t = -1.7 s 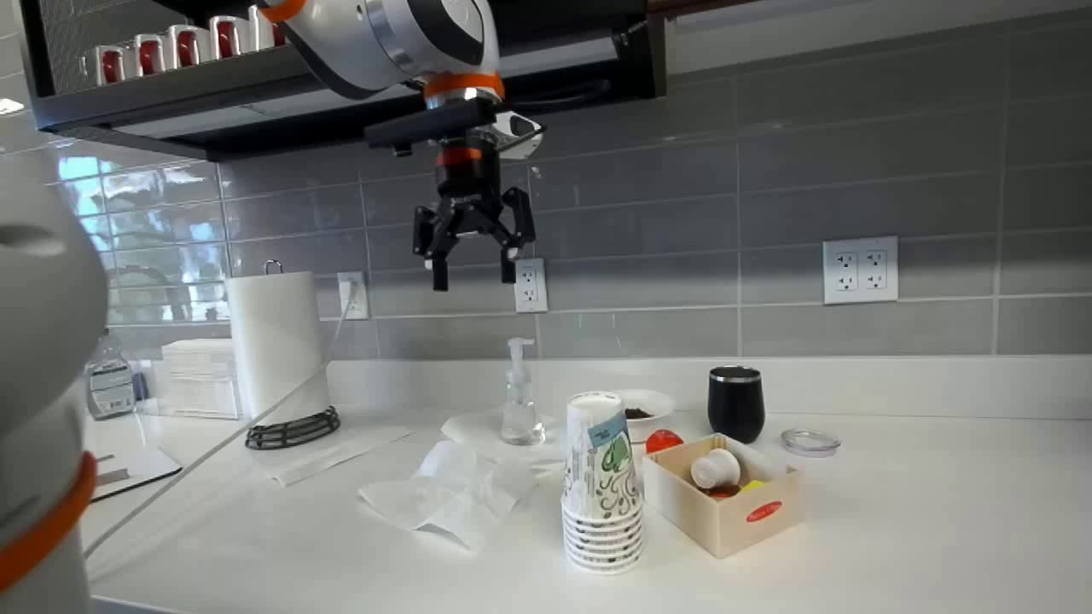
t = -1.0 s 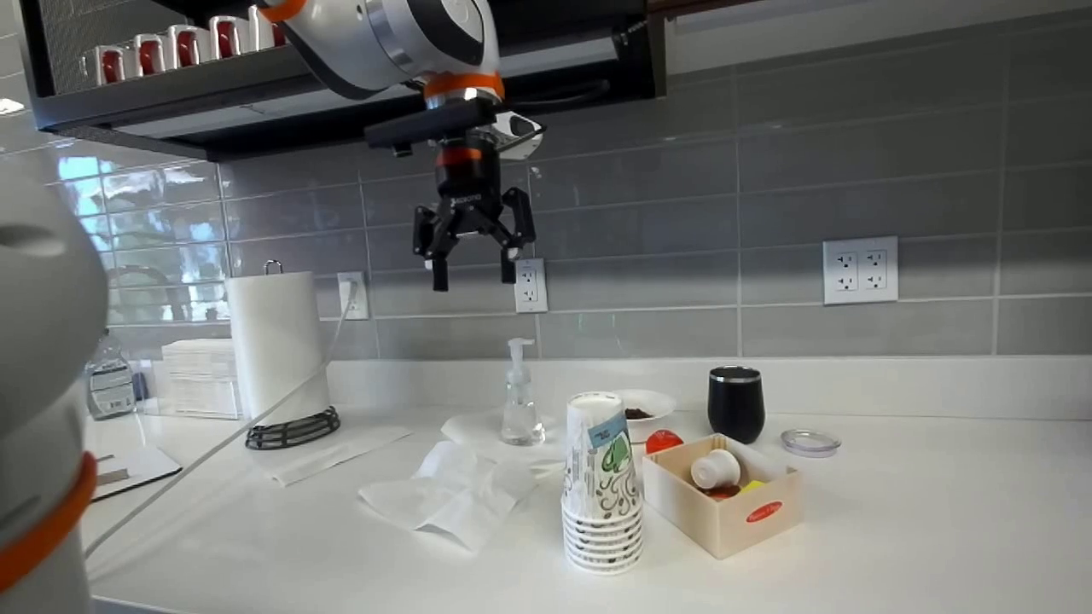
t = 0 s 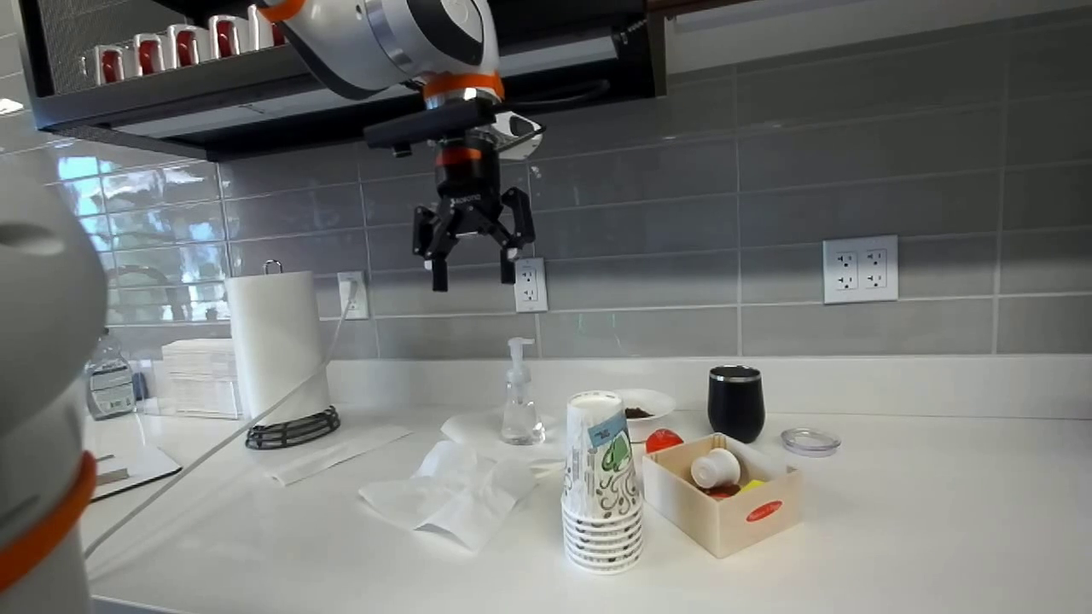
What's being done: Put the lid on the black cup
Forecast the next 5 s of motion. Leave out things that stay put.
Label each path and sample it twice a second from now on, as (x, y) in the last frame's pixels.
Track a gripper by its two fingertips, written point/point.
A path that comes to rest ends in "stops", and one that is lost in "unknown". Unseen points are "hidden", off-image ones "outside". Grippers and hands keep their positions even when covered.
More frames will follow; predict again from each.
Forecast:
gripper: (511, 283)/(447, 291) (526, 326)/(463, 330) (611, 329)/(551, 326) (713, 314)/(650, 305) (794, 347)/(731, 328) (847, 360)/(785, 340) (850, 367)/(791, 346) (850, 367)/(791, 346) (848, 384)/(791, 359) (859, 407)/(805, 377) (843, 412)/(797, 382)

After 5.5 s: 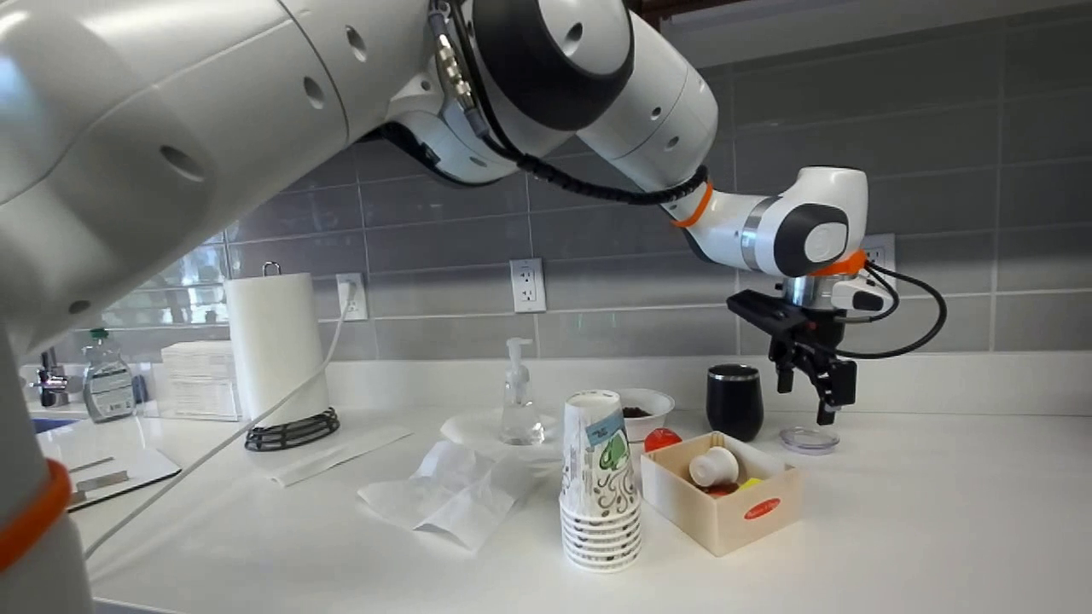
gripper: (825, 422)/(786, 395) (823, 435)/(789, 409) (821, 452)/(788, 427) (823, 454)/(791, 429) (818, 453)/(797, 437) (821, 453)/(799, 435) (833, 450)/(800, 425) (822, 446)/(791, 419) (816, 450)/(785, 423) stops

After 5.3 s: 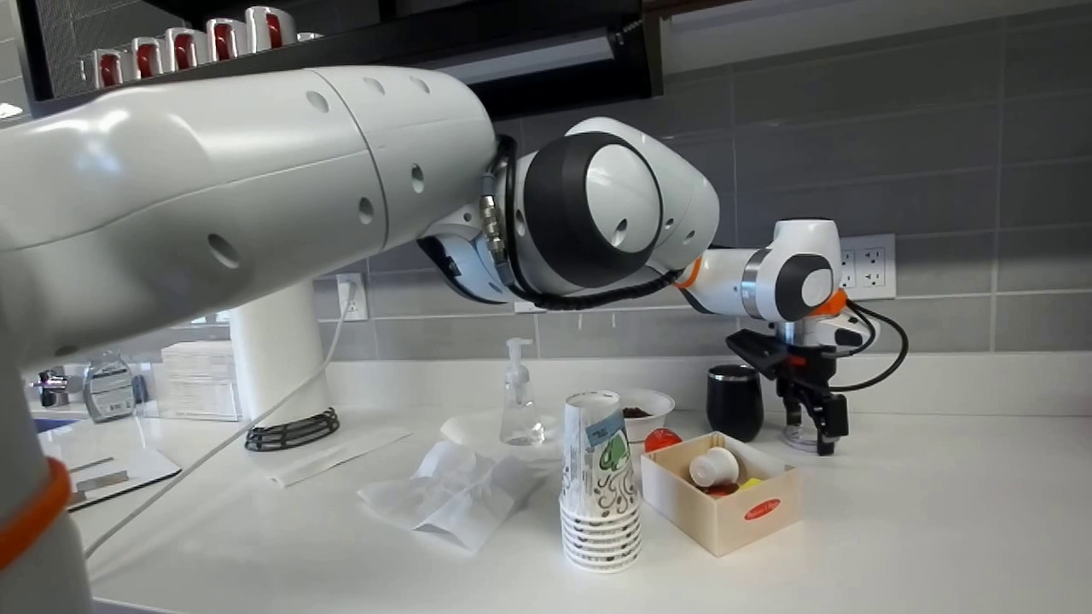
clear plastic lid: (809, 438) (821, 410) (833, 382) (814, 369) (791, 357) (765, 353) (744, 357) (739, 355) (739, 348) (730, 345) (730, 347)
gripper: (826, 453)/(796, 429) (858, 442)/(825, 417) (858, 400)/(820, 380) (834, 378)/(792, 362) (813, 365)/(770, 353) (793, 362)/(749, 351) (765, 367)/(723, 357) (764, 367)/(721, 355) (763, 359)/(720, 347) (753, 356)/(711, 343) (753, 356)/(712, 344)

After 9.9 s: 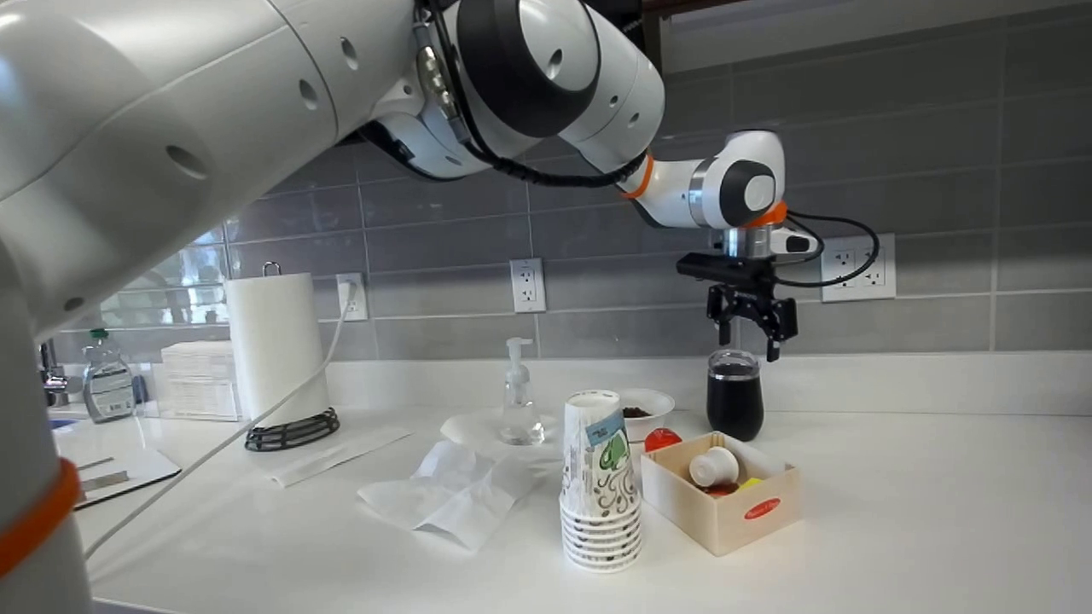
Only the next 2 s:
gripper: (772, 360)/(727, 347) (776, 366)/(729, 352) (775, 358)/(725, 344) (765, 356)/(711, 344) (759, 374)/(702, 362)

